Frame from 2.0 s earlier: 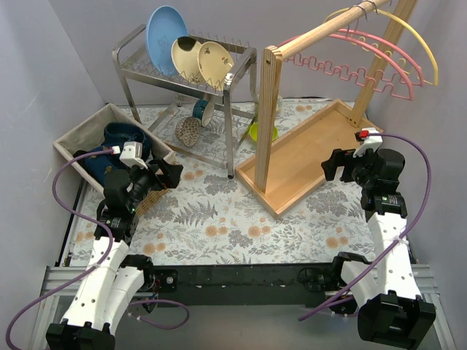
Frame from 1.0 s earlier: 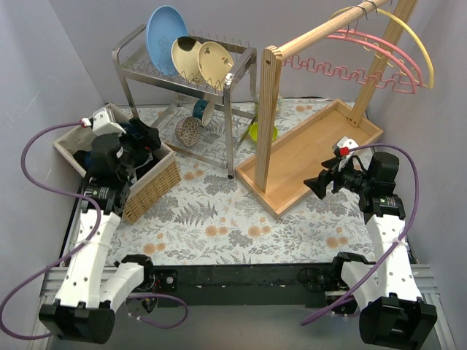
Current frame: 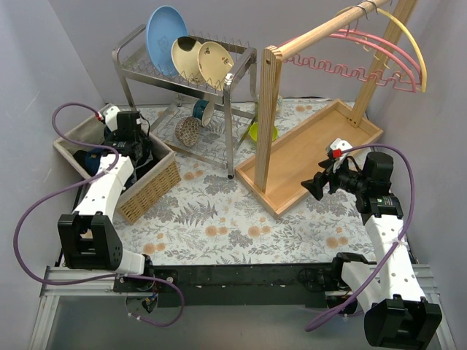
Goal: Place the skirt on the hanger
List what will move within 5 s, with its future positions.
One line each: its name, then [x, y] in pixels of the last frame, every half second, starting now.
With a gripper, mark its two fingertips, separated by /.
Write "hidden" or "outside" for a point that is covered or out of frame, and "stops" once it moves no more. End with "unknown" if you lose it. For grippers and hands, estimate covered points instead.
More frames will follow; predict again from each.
blue denim skirt: [117, 149] [127, 139] [138, 104] [163, 140] [188, 177] [208, 209] [206, 209] [206, 206] [216, 196] [224, 209] [228, 214]
robot's left gripper: [137, 146]/[140, 143] [119, 101]/[120, 100] [114, 28]/[115, 27] [179, 76]/[179, 75] [211, 188]/[211, 187] [204, 235]/[205, 235] [195, 236]/[196, 236] [193, 234]/[194, 234] [178, 214]/[179, 213] [192, 238]/[197, 233] [193, 227]/[207, 224]
robot's right gripper: [302, 181]/[318, 164] [301, 182]/[317, 164] [301, 181]/[317, 164] [302, 181]/[319, 163] [300, 184]/[316, 165] [281, 222]/[280, 196] [245, 228]/[242, 203] [240, 218]/[240, 218] [265, 187]/[265, 187] [282, 229]/[282, 227] [281, 233]/[281, 227]

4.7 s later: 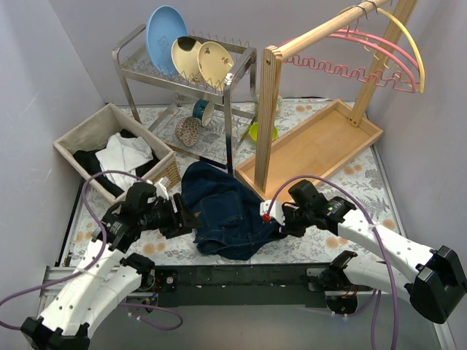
blue denim skirt: [228, 214] [228, 214] [228, 214] [229, 214] [229, 214] [229, 214] [228, 214] [229, 202] [238, 206] [249, 235] [248, 226]
robot's left gripper: [192, 230]/[202, 225] [202, 232]/[219, 236] [198, 233]/[216, 242] [196, 240]/[211, 247] [207, 241]/[209, 242] [208, 241]/[211, 241] [205, 246]/[208, 246] [205, 218]/[208, 218] [176, 179]/[177, 181] [200, 216]/[202, 216] [193, 209]/[196, 208]
robot's right gripper: [281, 233]/[281, 228] [282, 228]/[282, 222] [283, 223]/[284, 218] [284, 221]/[285, 217] [281, 230]/[282, 218] [279, 229]/[279, 218] [283, 238]/[282, 224] [278, 191]/[278, 191] [306, 149]/[306, 149] [277, 188]/[277, 188] [279, 167]/[279, 167]

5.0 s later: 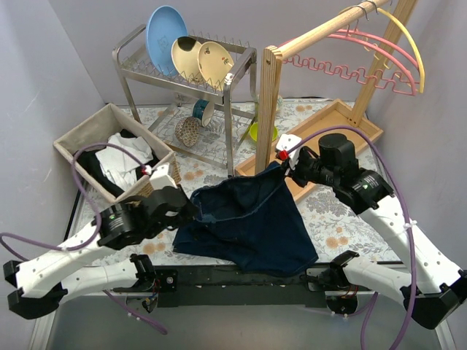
blue denim skirt: [248, 225] [250, 233] [250, 234] [250, 234] [251, 233] [252, 233] [253, 233] [253, 233] [254, 233] [251, 233] [247, 230]
robot's left gripper: [195, 209]/[197, 208] [196, 233]/[201, 232] [194, 226]/[210, 223] [208, 219]/[229, 227] [227, 209]/[242, 226] [243, 207]/[254, 229] [252, 198]/[267, 216] [248, 204]/[256, 209] [246, 209]/[248, 210] [241, 199]/[243, 199] [237, 195]/[238, 195]
robot's right gripper: [279, 168]/[279, 168] [291, 196]/[291, 196] [287, 205]/[288, 203] [286, 207]/[287, 204] [284, 207]/[285, 205] [279, 194]/[279, 194] [273, 196]/[273, 196] [274, 195]/[274, 195] [271, 201]/[271, 199] [264, 220]/[264, 209] [261, 218]/[262, 207]

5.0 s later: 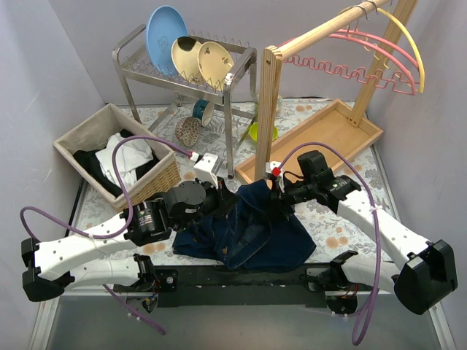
blue denim skirt: [247, 230] [246, 230] [243, 227] [239, 224] [236, 221] [230, 217] [227, 217] [226, 216] [214, 206] [216, 211] [224, 223]
robot's left gripper: [237, 195]/[239, 196] [234, 191]/[235, 192] [230, 188]/[232, 189] [224, 183]/[226, 183] [217, 183]/[219, 183] [203, 177]/[205, 177] [205, 175]/[207, 175] [208, 171]/[210, 171] [178, 168]/[180, 168] [165, 167]/[166, 169] [177, 183]/[177, 185]
robot's right gripper: [262, 218]/[262, 207] [257, 220]/[257, 210] [255, 229]/[255, 209] [248, 223]/[252, 201] [244, 219]/[248, 196] [258, 215]/[265, 196] [255, 242]/[254, 220] [247, 230]/[248, 222] [259, 192]/[259, 192] [310, 150]/[310, 150] [304, 156]/[304, 156]

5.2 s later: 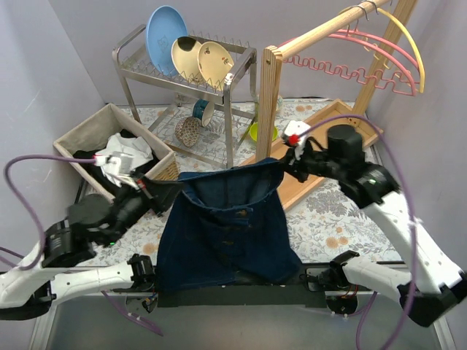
pink wavy hanger: [351, 56] [351, 56] [351, 56] [351, 56] [351, 56] [351, 56] [351, 56] [351, 56] [337, 55] [337, 56] [330, 54]
robot's left gripper: [183, 181]/[184, 182] [183, 199]/[184, 199] [185, 207]/[186, 207] [198, 229]/[200, 229] [192, 238]/[212, 238] [189, 185]/[217, 190] [181, 179]/[207, 182] stops
robot's right gripper: [277, 163]/[277, 163] [274, 174]/[274, 174] [276, 183]/[276, 183] [288, 208]/[288, 208] [297, 217]/[299, 194] [347, 116]/[374, 98] [354, 66]/[382, 45] [363, 58]/[384, 44] [369, 59]/[373, 55] [364, 67]/[370, 62] [356, 70]/[358, 69]

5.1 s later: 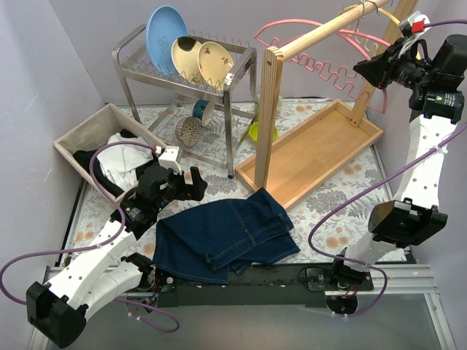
pink wavy hanger: [328, 54] [314, 47] [324, 78] [333, 123] [333, 170] [327, 194] [317, 193] [296, 206] [279, 216] [269, 219] [263, 221]
robot's left gripper: [181, 179]/[206, 183] [181, 179]/[206, 183] [181, 180]/[206, 184] [182, 180]/[207, 185] [192, 178]/[213, 190] [206, 188]/[221, 206] [209, 191]/[222, 210] [209, 189]/[219, 214] [221, 201]/[224, 222] [237, 225]/[237, 227] [236, 230]/[237, 232]
robot's right gripper: [356, 65]/[358, 63] [340, 58]/[342, 56] [343, 76]/[345, 75] [356, 121]/[358, 119] [357, 177]/[358, 175] [353, 202]/[354, 200] [352, 203]/[353, 201] [325, 218]/[327, 215] [304, 211]/[304, 209] [297, 211]/[297, 208] [286, 223]/[284, 211]

